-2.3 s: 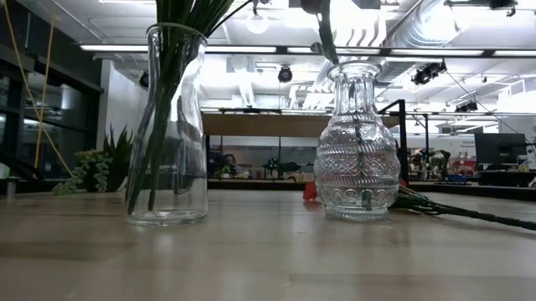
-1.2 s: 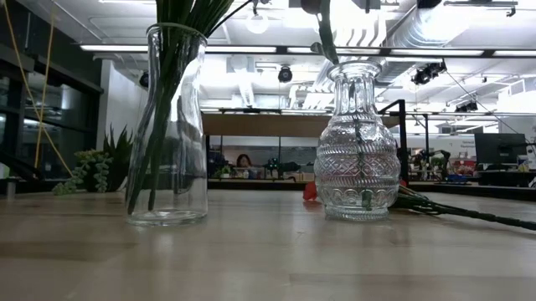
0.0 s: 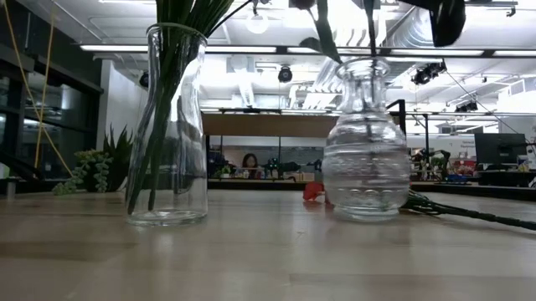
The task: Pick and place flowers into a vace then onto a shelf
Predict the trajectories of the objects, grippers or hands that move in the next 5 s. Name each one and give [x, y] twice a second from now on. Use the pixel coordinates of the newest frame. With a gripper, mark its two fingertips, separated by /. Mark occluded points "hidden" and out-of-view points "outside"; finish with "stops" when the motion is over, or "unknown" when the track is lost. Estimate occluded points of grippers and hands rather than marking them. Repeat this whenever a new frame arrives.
patterned glass vase: [366, 141] [381, 141] [390, 140] [401, 139] stops
single flower with broad leaves: [341, 64] [349, 62] [357, 61] [365, 59] stops
red flower bunch: [372, 42] [383, 49] [388, 54] [392, 54] [389, 59] stops
robot's right gripper: outside outside [378, 10]/[378, 10] [377, 5]/[377, 5] outside/[370, 19] outside outside/[402, 5] outside/[413, 2] [472, 5]/[455, 32] [458, 97]/[458, 115] [410, 141]/[417, 152]

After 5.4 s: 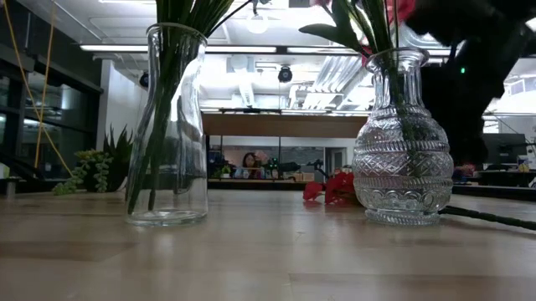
red flower bunch: [404, 198] [404, 197] [408, 196] [413, 194] [416, 193] [419, 193] [418, 181] [415, 173] [413, 167] [412, 161] [427, 156]
robot's right gripper: [402, 178]/[410, 185] [401, 194]/[409, 201] [418, 205]/[425, 209] [442, 215]/[445, 215] [455, 218]/[456, 218] [464, 219]/[464, 219] [445, 184]/[445, 184] [427, 175]/[427, 175] [415, 170]/[415, 170] [412, 156]/[412, 156] [434, 143]/[434, 143]

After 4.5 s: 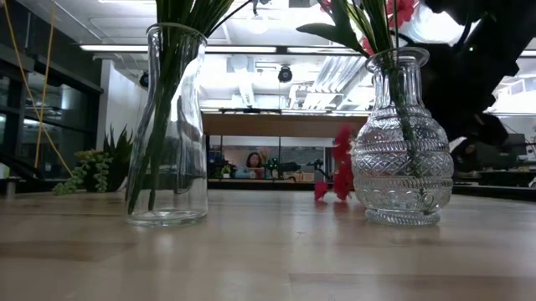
red flower bunch: [412, 161] [427, 156] [448, 145] [486, 152] [482, 79] [454, 25] hidden hidden hidden hidden hidden
robot's right gripper: [412, 156]/[412, 156] [434, 143]/[434, 143] [457, 128]/[457, 128] [521, 131]/[521, 131] outside outside outside outside outside outside outside

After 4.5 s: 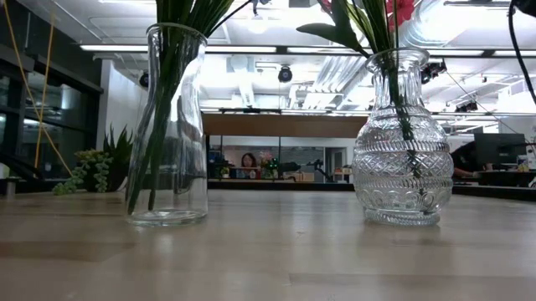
red flower bunch: hidden hidden hidden hidden hidden hidden [505, 6] [461, 7] [440, 8] [435, 8] [433, 11]
robot's right gripper: outside outside outside outside outside outside outside outside outside outside [439, 5]/[439, 5]

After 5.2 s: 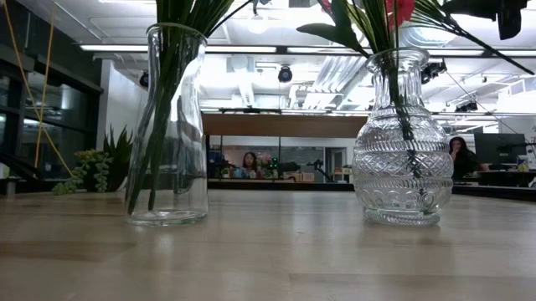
red flower bunch: [432, 14] [430, 13] hidden hidden hidden hidden hidden hidden hidden [430, 17] [410, 20]
robot's right gripper: [441, 11]/[441, 11] [444, 10]/[444, 10] outside outside outside outside outside outside outside outside outside

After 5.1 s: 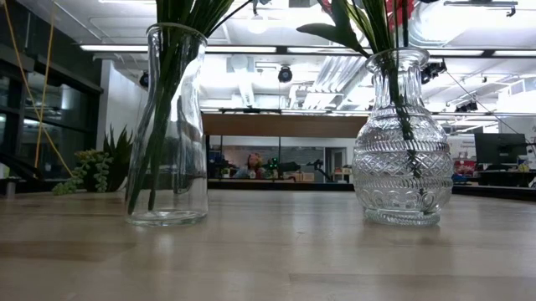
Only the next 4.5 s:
red flower bunch: [405, 21] [404, 28] [402, 35] [404, 39] [408, 43] [410, 45] [407, 54] [405, 60] stops

